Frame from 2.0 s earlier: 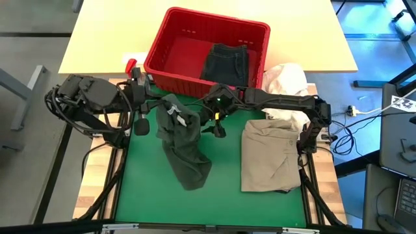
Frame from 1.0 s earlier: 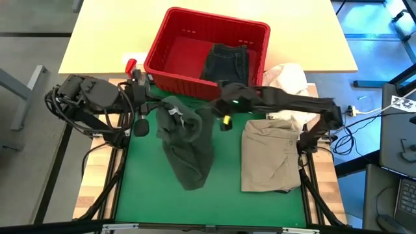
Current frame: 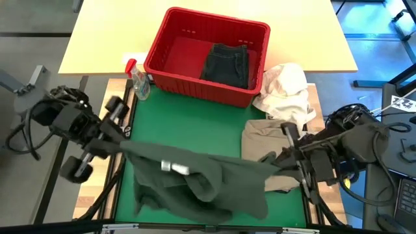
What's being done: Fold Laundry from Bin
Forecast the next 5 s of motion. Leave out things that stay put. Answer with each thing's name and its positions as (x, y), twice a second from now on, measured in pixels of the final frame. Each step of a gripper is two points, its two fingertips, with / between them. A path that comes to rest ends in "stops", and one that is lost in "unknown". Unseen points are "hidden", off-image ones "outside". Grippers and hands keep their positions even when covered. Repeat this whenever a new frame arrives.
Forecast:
dark green button-up shirt: (198, 180) (199, 159) (200, 148) (199, 150) (199, 148) (199, 149) (199, 162) (200, 167) (200, 166) (198, 162) (197, 163)
left gripper: (125, 146)/(124, 149) (142, 121)/(140, 124) (158, 110)/(156, 113) (168, 115)/(165, 121) (173, 130)/(167, 138) (178, 163)/(171, 169) (179, 186)/(175, 190) (176, 176)/(173, 179) (170, 145)/(167, 149) (167, 128)/(164, 133) (172, 152)/(166, 160)
right gripper: (272, 164)/(273, 168) (245, 137)/(245, 141) (224, 121)/(225, 124) (217, 116)/(218, 122) (215, 120)/(217, 128) (216, 145)/(219, 155) (220, 170)/(224, 178) (218, 174)/(222, 181) (213, 166)/(216, 173) (213, 161)/(216, 168) (213, 148)/(215, 156)

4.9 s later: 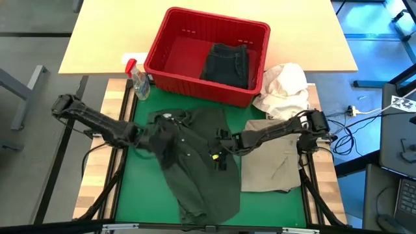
dark green button-up shirt: (197, 162) (196, 163) (195, 164) (193, 166) (192, 167) stops
left gripper: (170, 144)/(165, 152) (178, 185)/(172, 192) (179, 210)/(173, 217) (171, 213)/(166, 218) (163, 215)/(159, 219) (158, 217)/(155, 221) (156, 215)/(151, 219) (156, 199)/(149, 205) (158, 150)/(152, 158) (157, 126)/(154, 135) (154, 130)/(151, 138)
right gripper: (212, 144)/(214, 153) (216, 164)/(219, 171) (218, 176)/(221, 183) (219, 176)/(222, 182) (219, 176)/(223, 182) (219, 181)/(223, 188) (227, 187)/(230, 192) (218, 179)/(222, 187) (211, 160)/(214, 169) (211, 156)/(214, 164) (213, 150)/(217, 158)

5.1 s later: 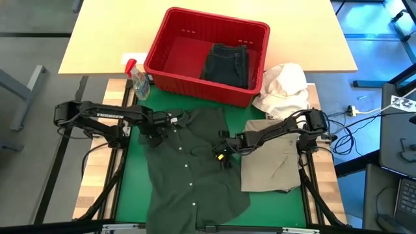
left gripper: (153, 131)/(150, 138) (152, 130)/(149, 136) (151, 129)/(149, 134) (150, 129)/(149, 134) (155, 138)/(152, 143) (160, 147)/(156, 152) (162, 148)/(157, 154) (160, 138)/(156, 145) (160, 128)/(156, 136) (160, 124)/(158, 131) (160, 126)/(159, 131)
right gripper: (214, 149)/(217, 157) (215, 146)/(218, 154) (217, 142)/(220, 151) (219, 139)/(222, 148) (224, 136)/(227, 144) (229, 133)/(231, 139) (231, 129)/(233, 135) (228, 126)/(229, 133) (226, 124)/(228, 131) (226, 121)/(228, 129) (227, 117)/(229, 125)

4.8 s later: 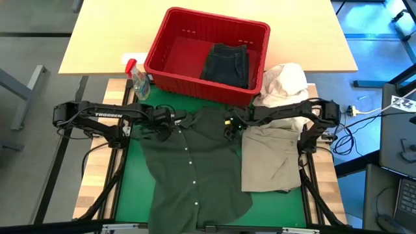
dark green button-up shirt: (194, 168) (194, 168) (194, 168) (191, 170) (188, 174) (183, 176) (180, 177) (179, 177) (179, 177) (180, 177) (183, 176)
left gripper: (160, 126)/(159, 131) (160, 127)/(159, 131) (160, 126)/(159, 130) (159, 126)/(158, 131) (157, 126)/(155, 132) (148, 126)/(147, 134) (144, 127)/(144, 135) (144, 127)/(144, 135) (147, 127)/(146, 135) (156, 132)/(154, 139) (163, 138)/(160, 144)
right gripper: (227, 117)/(229, 126) (227, 117)/(229, 122) (225, 117)/(227, 121) (213, 122)/(214, 126) (196, 130)/(197, 134) (176, 135)/(177, 139) (158, 142)/(158, 145) (154, 147)/(155, 152) (159, 150)/(161, 159) (170, 159)/(173, 168) (182, 163)/(185, 172)

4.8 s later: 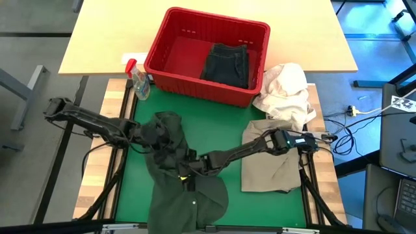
dark green button-up shirt: (181, 177) (186, 175) (191, 173) (193, 172) (193, 172) (192, 172) (190, 171) (186, 169) (185, 170) stops
left gripper: (162, 138)/(159, 145) (164, 137)/(161, 142) (165, 135)/(163, 140) (165, 135)/(163, 139) (165, 136)/(163, 140) (165, 136)/(163, 140) (165, 136)/(163, 140) (165, 136)/(163, 140) (169, 138)/(166, 144) (172, 147)/(167, 153) (166, 149)/(162, 154)
right gripper: (177, 166)/(180, 175) (190, 157)/(193, 166) (203, 148)/(207, 157) (213, 151)/(216, 158) (220, 161)/(223, 167) (219, 169)/(221, 173) (209, 175)/(211, 179) (194, 185)/(195, 189) (196, 199)/(199, 204) stops

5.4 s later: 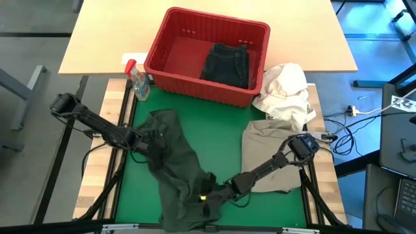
dark green button-up shirt: (181, 171) (188, 169) (198, 165) (198, 165) (198, 165) (198, 165) (198, 165) (198, 165) (198, 165) (199, 166) (193, 170)
left gripper: (160, 150)/(157, 153) (162, 148)/(159, 152) (163, 138)/(159, 145) (161, 135)/(158, 142) (160, 131)/(157, 138) (158, 127)/(155, 135) (156, 133)/(152, 141) (155, 138)/(150, 147) (156, 142)/(152, 148) (156, 146)/(154, 150) (140, 143)/(138, 147)
right gripper: (198, 198)/(201, 203) (214, 193)/(217, 198) (227, 183)/(230, 188) (223, 179)/(226, 185) (218, 174)/(221, 181) (214, 170)/(217, 178) (214, 170)/(216, 177) (213, 170)/(216, 177) (214, 171)/(217, 176) stops

